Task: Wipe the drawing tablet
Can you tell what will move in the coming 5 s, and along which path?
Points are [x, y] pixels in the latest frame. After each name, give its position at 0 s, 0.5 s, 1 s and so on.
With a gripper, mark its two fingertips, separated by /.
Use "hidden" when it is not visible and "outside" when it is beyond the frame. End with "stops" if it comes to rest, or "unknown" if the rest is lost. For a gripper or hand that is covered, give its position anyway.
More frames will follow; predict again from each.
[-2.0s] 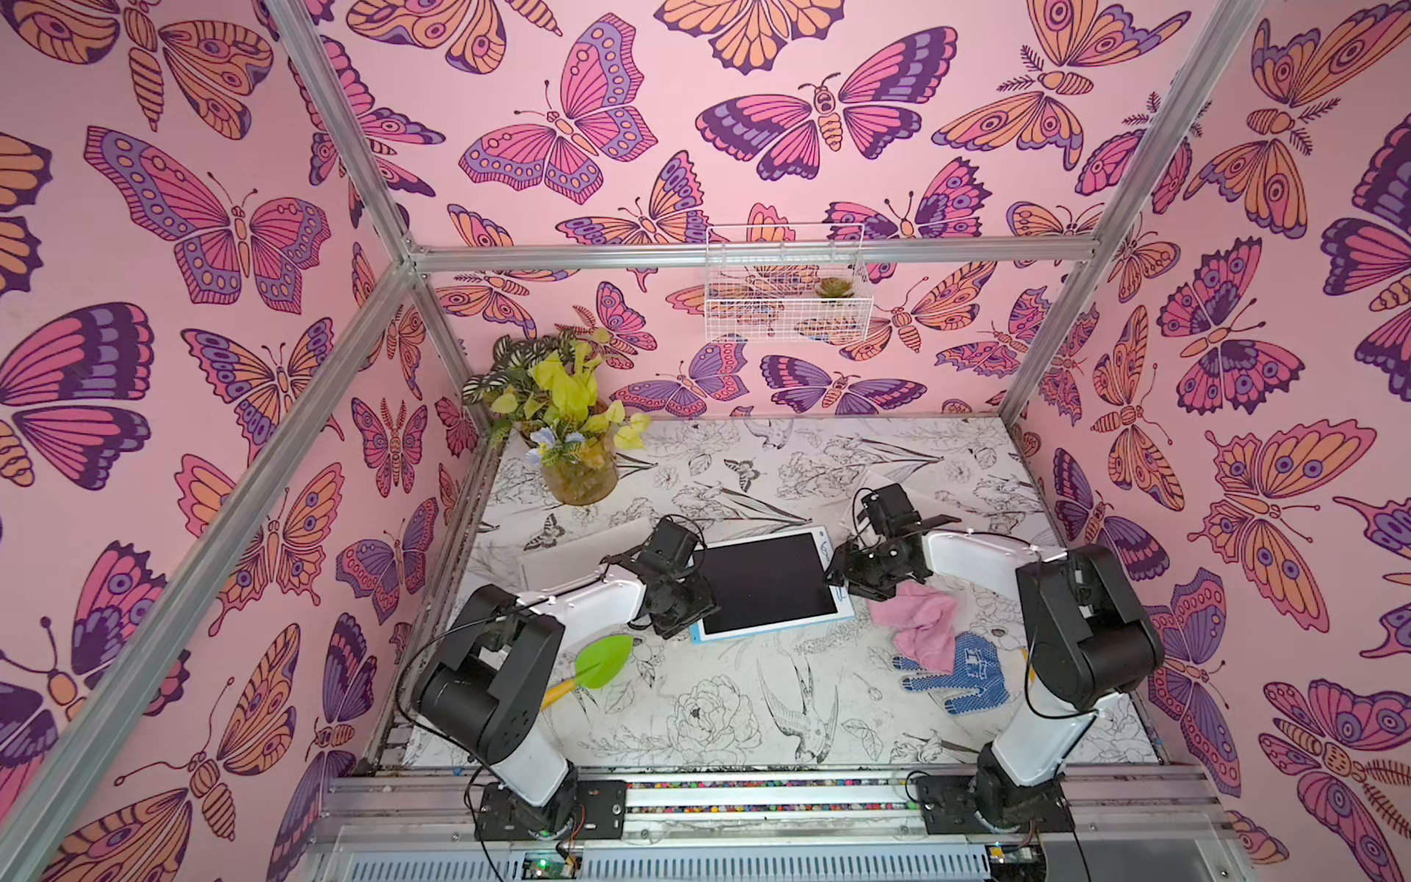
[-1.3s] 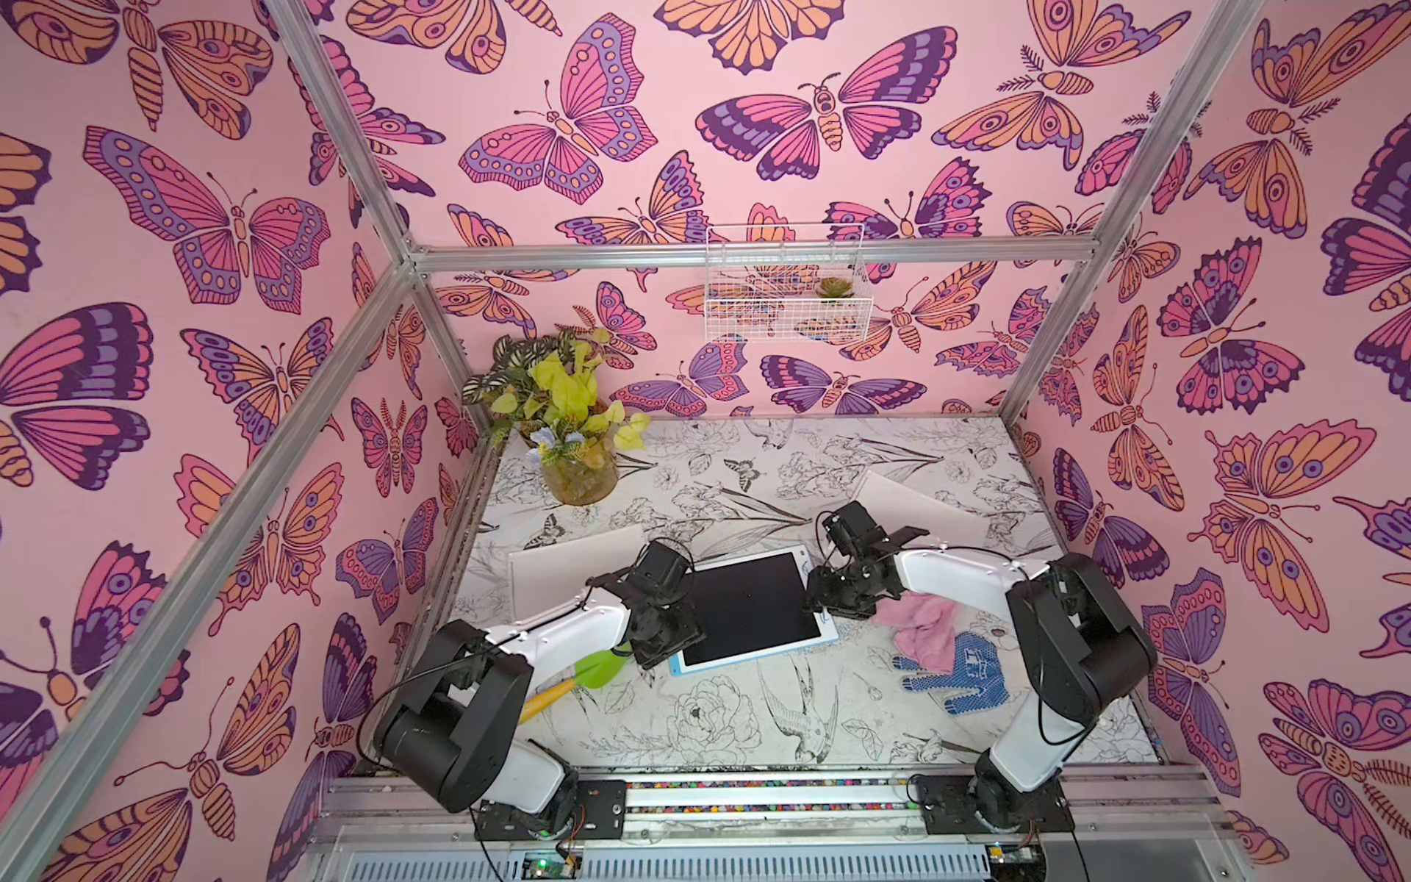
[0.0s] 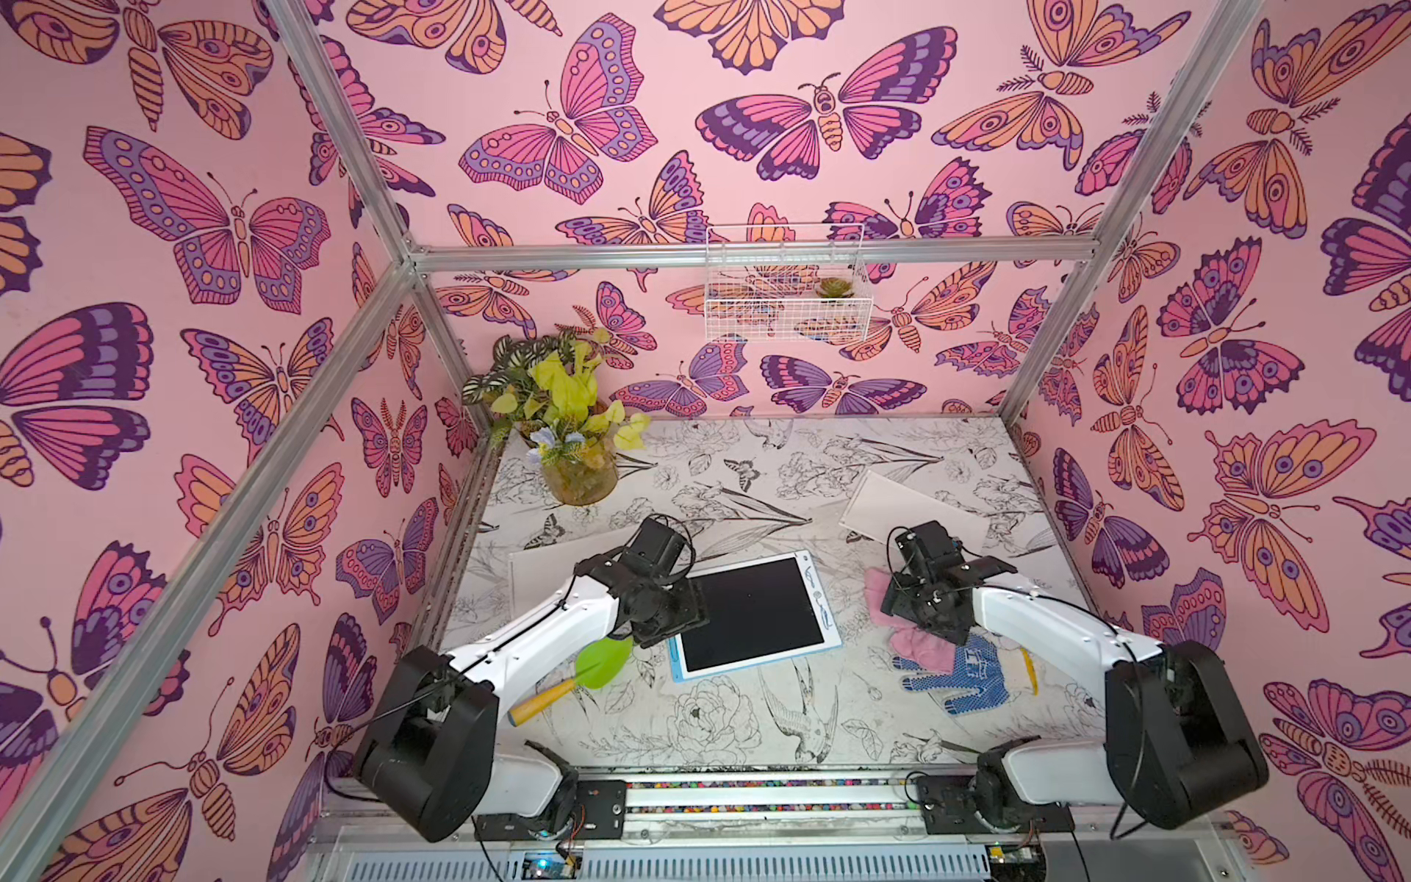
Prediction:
pink cloth: [911, 620] [870, 593] [830, 566] [771, 557] [735, 559] [743, 562] [765, 564] [739, 573] [747, 568] [796, 572] [765, 567]
robot's left gripper: [671, 630]/[708, 615] [660, 645]/[694, 630] [657, 637]/[676, 629] stops
robot's right gripper: [893, 604]/[940, 626] [908, 611]/[909, 612] [850, 552]/[853, 552] [764, 552]/[767, 551] [729, 547]/[731, 546] [770, 536]/[773, 535] [769, 554]/[772, 552] [734, 574]/[766, 559] [746, 564]/[751, 562] [791, 563]/[796, 562] [755, 567]/[760, 565]

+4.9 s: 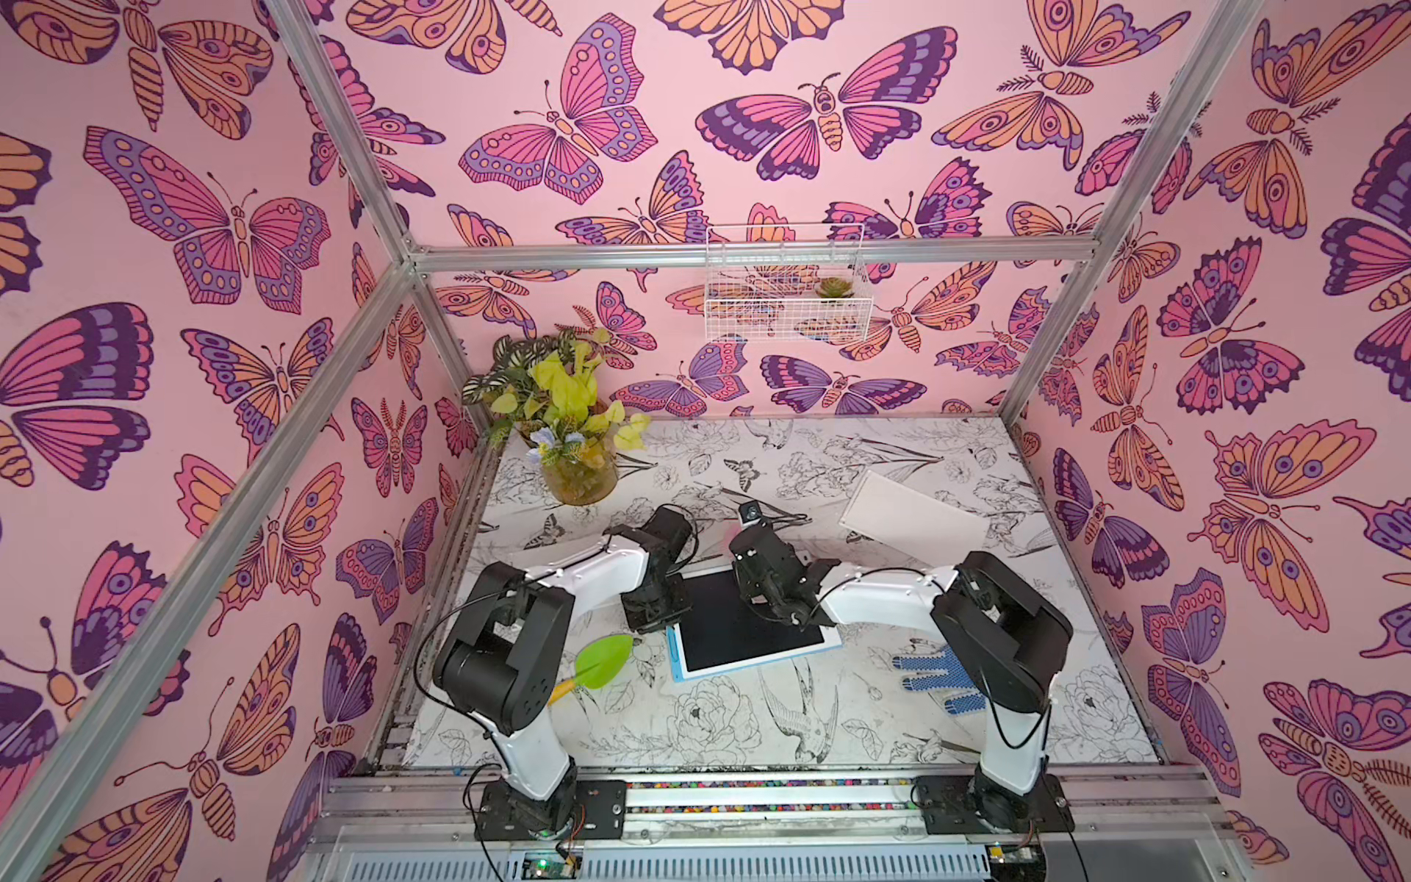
pink cloth: [754, 564] [807, 578] [822, 578] [829, 580] [829, 580] [815, 596] [808, 609] [826, 611] [849, 613] [833, 617] [833, 625]
robot's right gripper: [750, 556]/[756, 554] [799, 568]/[805, 568] [814, 571]/[820, 571] [823, 578]/[828, 578] [825, 583]/[830, 583] [820, 591]/[826, 591] [825, 606]/[831, 606] [834, 614]/[839, 614] [850, 615]/[856, 615] stops

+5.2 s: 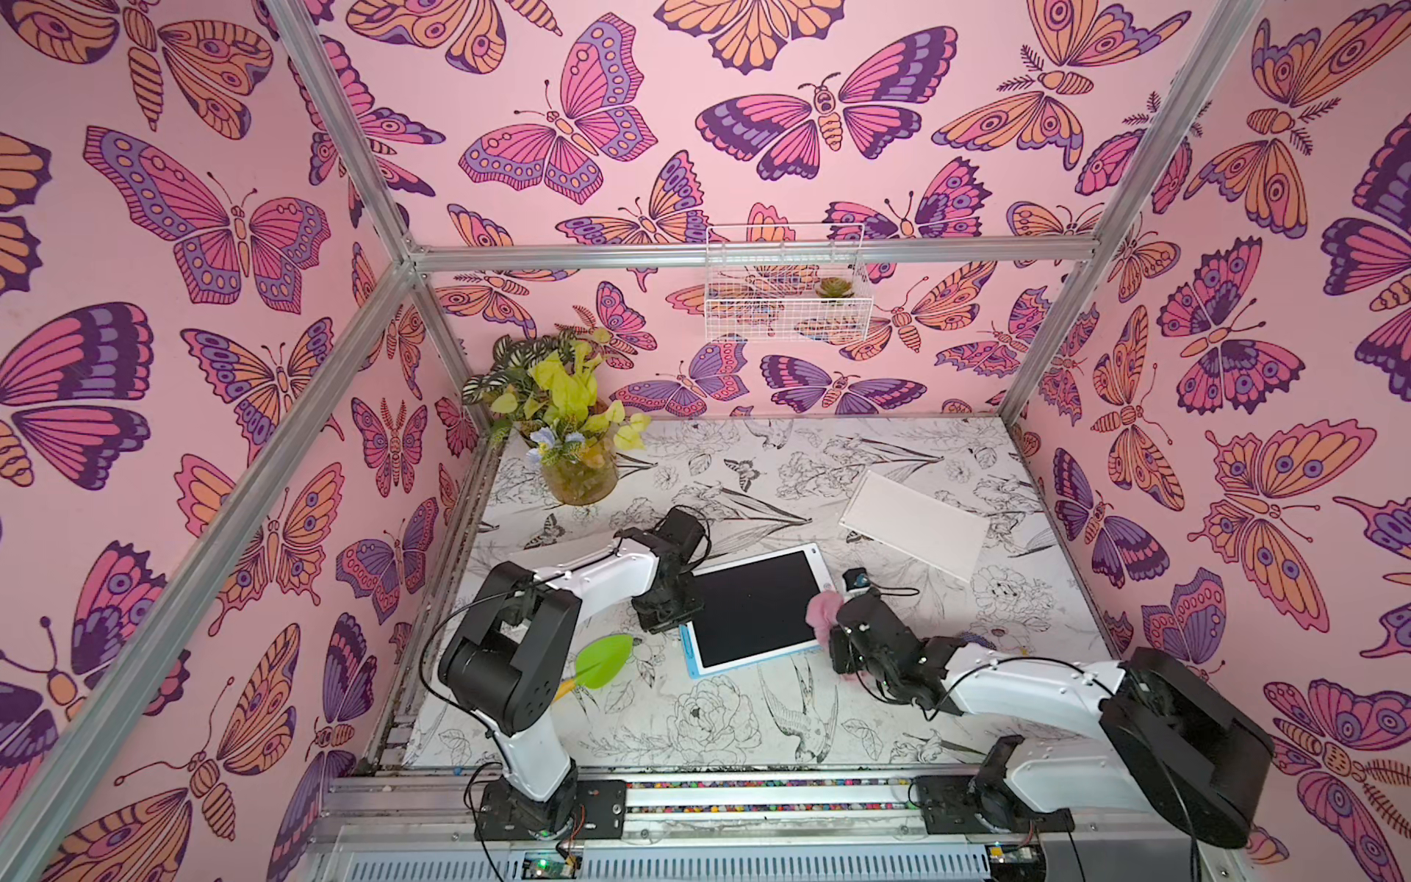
drawing tablet with black screen: [756, 609] [756, 609] [756, 609] [758, 609] [764, 606] [777, 600] stops
pink cloth: [833, 628] [805, 629] [816, 621] [811, 597] [783, 581] [747, 570] [725, 562] [725, 558] [730, 574] [732, 596] [732, 617]
robot's left gripper: [678, 626]/[683, 623] [678, 626]/[683, 624] [677, 627]/[682, 625] [678, 627]/[682, 626] [683, 624]/[688, 623] [699, 617]/[703, 615] stops
robot's right gripper: [836, 631]/[841, 630] [827, 633]/[832, 632] [828, 617]/[833, 617] [761, 621]/[766, 619] [740, 597]/[745, 595] [750, 575]/[755, 573] [742, 563]/[747, 561] [728, 561]/[733, 560] [756, 562]/[761, 561] [788, 569]/[793, 568] [775, 593]/[780, 591]

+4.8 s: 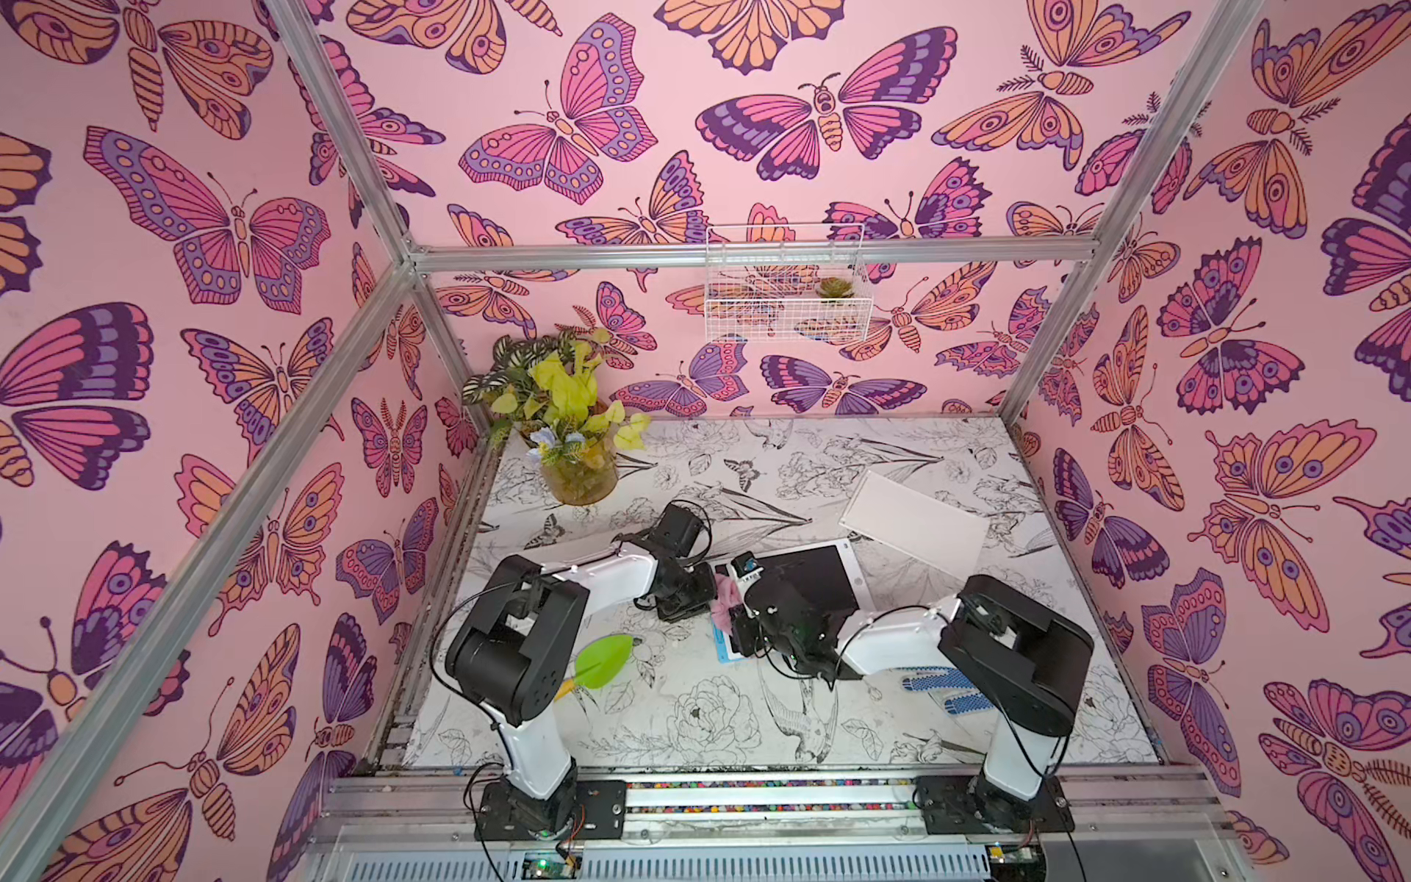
pink cloth: [732, 609] [734, 626] [758, 626] [779, 630] [753, 640] [772, 617] [877, 586] [944, 604] [950, 620] stops
robot's left gripper: [708, 613]/[709, 612] [709, 612]/[710, 611] [709, 612]/[710, 611] [709, 612]/[710, 611] [709, 611]/[710, 611] [709, 612]/[710, 611] [710, 611]/[711, 610] [707, 608]/[711, 606] [703, 596]/[717, 591] [698, 589]/[724, 577] [700, 607]/[730, 587]
robot's right gripper: [733, 610]/[737, 608] [729, 629]/[733, 626] [726, 648]/[731, 645] [781, 641]/[786, 638] [791, 636]/[796, 634] [746, 625]/[751, 623] [867, 584]/[873, 586] [943, 592]/[948, 596] [941, 601]/[970, 617] [961, 529]/[1005, 547] [861, 579]/[896, 590]

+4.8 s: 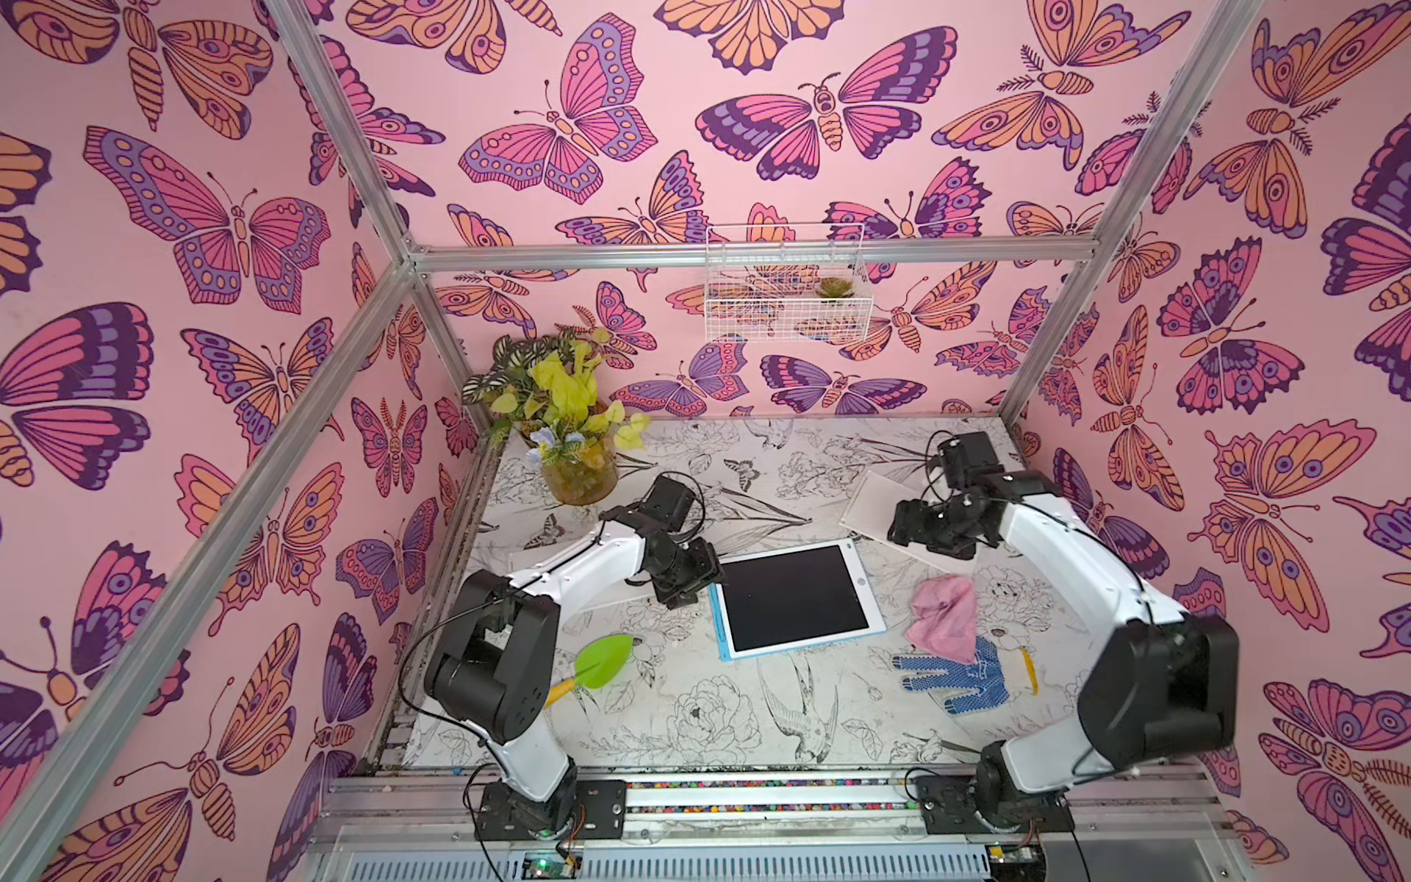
robot's left gripper: [699, 598]/[727, 581] [704, 617]/[734, 593] [714, 609]/[742, 584] [724, 596]/[750, 572] [722, 595]/[749, 571] [719, 594]/[746, 570] [722, 588]/[749, 564] [719, 589]/[747, 566] [718, 598]/[751, 579] [716, 598]/[753, 590] [716, 598]/[753, 592]
robot's right gripper: [889, 537]/[930, 547] [847, 581]/[880, 594] [839, 567]/[866, 579] [831, 552]/[856, 563] [848, 557]/[877, 567] [841, 555]/[867, 561] [826, 549]/[850, 556] [852, 568]/[883, 576] [845, 575]/[875, 584] [837, 571]/[866, 581] [843, 565]/[871, 572]

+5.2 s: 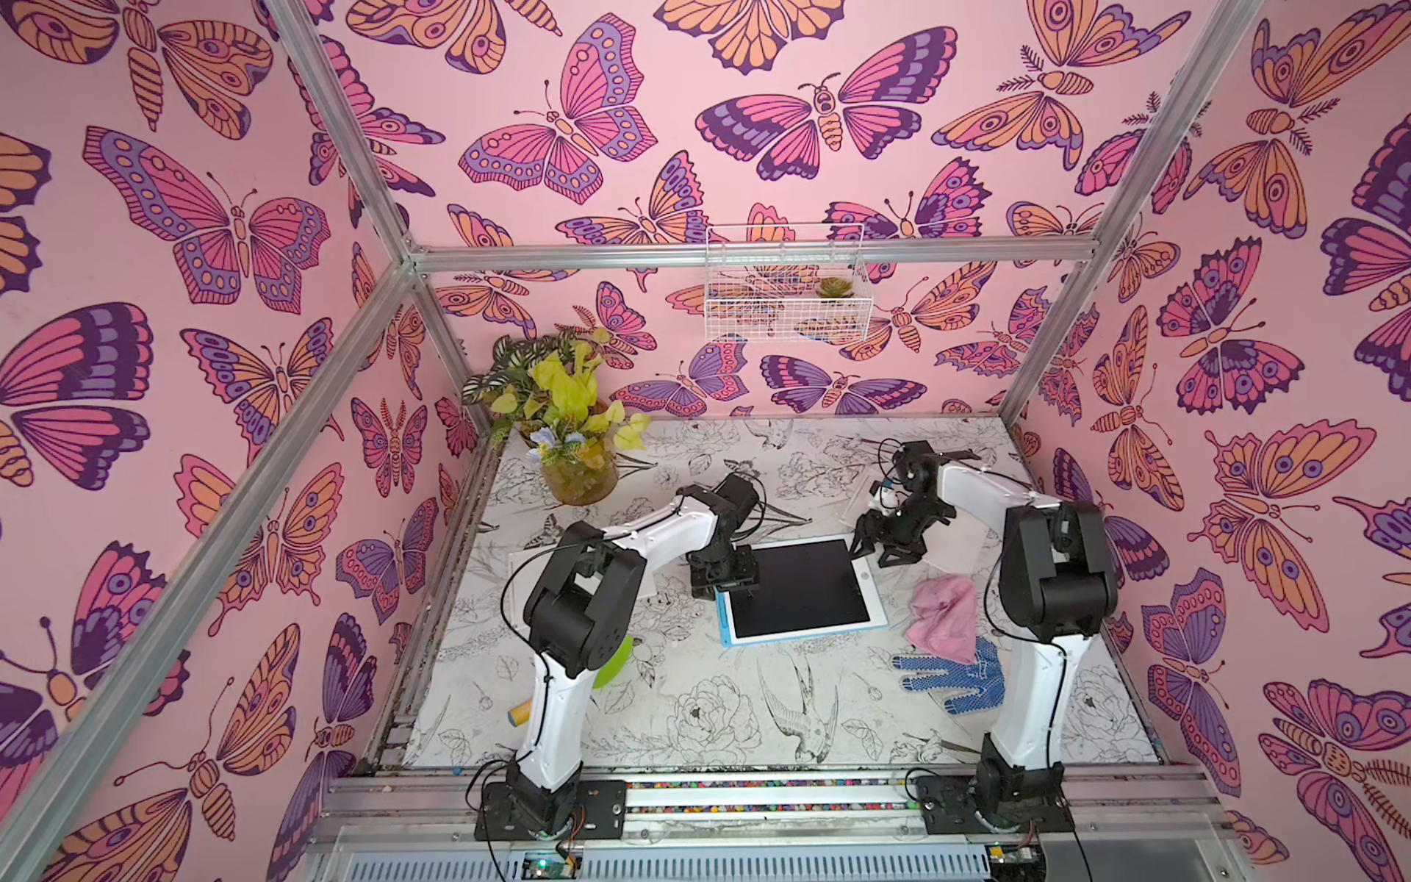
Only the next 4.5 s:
drawing tablet with black screen: [794, 589] [785, 589] [783, 589] [782, 587] [783, 581] [794, 575] [805, 569] stops
robot's left gripper: [716, 598]/[753, 592] [709, 598]/[746, 591] [706, 598]/[743, 591] [706, 598]/[743, 590] [702, 597]/[739, 588] [726, 582]/[762, 571] [730, 574]/[765, 564] stops
robot's right gripper: [849, 557]/[877, 565] [831, 554]/[856, 561] [819, 551]/[842, 559] [835, 564]/[862, 573] [827, 558]/[851, 566] [812, 540]/[833, 550] [854, 526]/[879, 537] [856, 522]/[882, 534] [844, 517]/[865, 528] [844, 511]/[863, 521]

